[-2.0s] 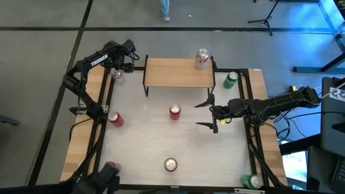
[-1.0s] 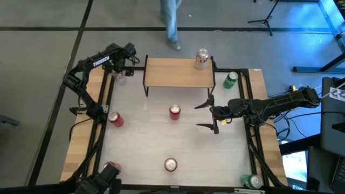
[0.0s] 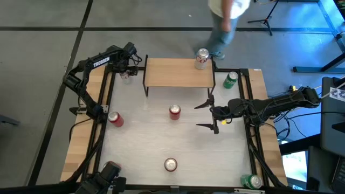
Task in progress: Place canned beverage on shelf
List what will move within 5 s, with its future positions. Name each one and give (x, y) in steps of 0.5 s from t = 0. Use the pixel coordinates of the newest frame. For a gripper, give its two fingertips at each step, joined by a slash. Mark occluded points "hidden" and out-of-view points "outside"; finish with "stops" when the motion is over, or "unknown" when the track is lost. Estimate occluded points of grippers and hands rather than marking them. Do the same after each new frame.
silver soda can: (125, 76) (123, 77) (125, 71) (138, 75) (150, 85) hidden hidden hidden (180, 134) stops
robot's left gripper: (121, 73)/(131, 75) (119, 73)/(128, 76) (117, 67)/(127, 71) (131, 67)/(139, 73) (155, 90)/(160, 100) (177, 118)/(179, 129) (183, 128)/(184, 139) (178, 126)/(179, 136) (178, 127)/(179, 138) (179, 127)/(181, 139) (178, 124)/(179, 137)
robot's right gripper: (196, 124)/(194, 109) (196, 124)/(194, 109) (195, 124)/(194, 109) (195, 125)/(194, 110) (198, 132)/(196, 117) (205, 143)/(204, 128) (212, 154)/(210, 139) (209, 154)/(208, 139) stops

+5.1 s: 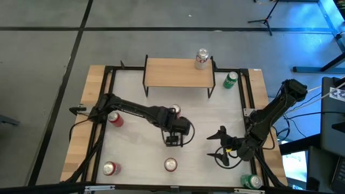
silver soda can: (180, 134) (180, 134) (180, 134) (182, 135) (183, 133) (183, 133) (184, 132) (185, 131) (186, 131) (187, 129) (188, 124)
robot's left gripper: (175, 124)/(176, 137) (166, 126)/(166, 140) (170, 131)/(170, 143) (177, 134)/(176, 147) (177, 138)/(175, 150) (178, 132)/(177, 145) (178, 139)/(175, 152) (175, 131)/(174, 144) (180, 132)/(178, 145) (181, 135)/(178, 148) (177, 141)/(174, 153)
robot's right gripper: (207, 154)/(207, 139) (196, 152)/(199, 138) (187, 142)/(192, 129) (185, 139)/(191, 126) (189, 135)/(195, 123) (187, 141)/(193, 128) (189, 137)/(194, 125) (185, 143)/(191, 131) (182, 136)/(190, 125) (180, 131)/(188, 120) (182, 129)/(188, 120)

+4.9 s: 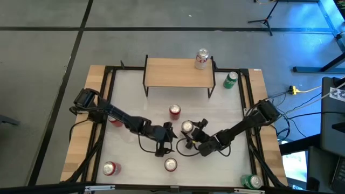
silver soda can: (187, 128) (193, 111) (198, 94) (204, 77) (205, 72) stops
robot's right gripper: (182, 130)/(188, 121) (188, 114)/(196, 105) (196, 87)/(205, 81) (199, 75)/(209, 70) (200, 72)/(209, 67) (198, 72)/(207, 68) (197, 73)/(207, 68) (196, 73)/(208, 67) (199, 70)/(211, 64) (196, 67)/(208, 61) (201, 75)/(213, 64)

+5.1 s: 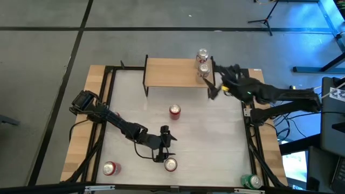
red soda can: (175, 112) (175, 112) (175, 112) (175, 112) (175, 112) (175, 112) (175, 113) (177, 108) (181, 94) (182, 78) (183, 71)
robot's left gripper: (177, 141)/(176, 154) (174, 130)/(174, 144) (176, 107)/(178, 119) (173, 103)/(174, 115) (177, 102)/(178, 113) (178, 105)/(178, 116) (177, 108)/(178, 117) (178, 103)/(180, 112) (183, 83)/(185, 94) (183, 71)/(186, 80) (184, 56)/(187, 65)
robot's right gripper: (204, 78)/(215, 67) (208, 107)/(215, 93) (201, 117)/(206, 102) stops

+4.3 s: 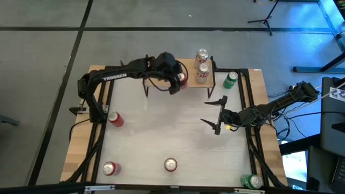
red soda can: (182, 81) (182, 73) (183, 66) (184, 63) stops
robot's left gripper: (182, 73)/(184, 83) (186, 60)/(189, 69) (184, 55)/(186, 64) (187, 56)/(188, 65) (187, 55)/(189, 63) (187, 54)/(189, 64) (189, 53)/(191, 63) (187, 46)/(190, 57) (182, 48)/(185, 61) (162, 69)/(165, 82) (157, 87)/(159, 102)

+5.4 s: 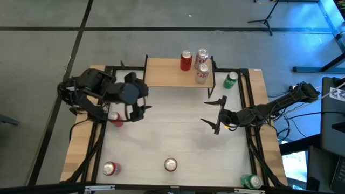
robot's left gripper: (148, 91)/(152, 107) (133, 99)/(138, 112) (140, 111)/(144, 124) (130, 104)/(136, 117) (124, 104)/(130, 116) (119, 103)/(125, 113) (117, 105)/(123, 116) (116, 108)/(122, 118) (111, 111)/(117, 121) (112, 114)/(117, 124) (113, 114)/(118, 124)

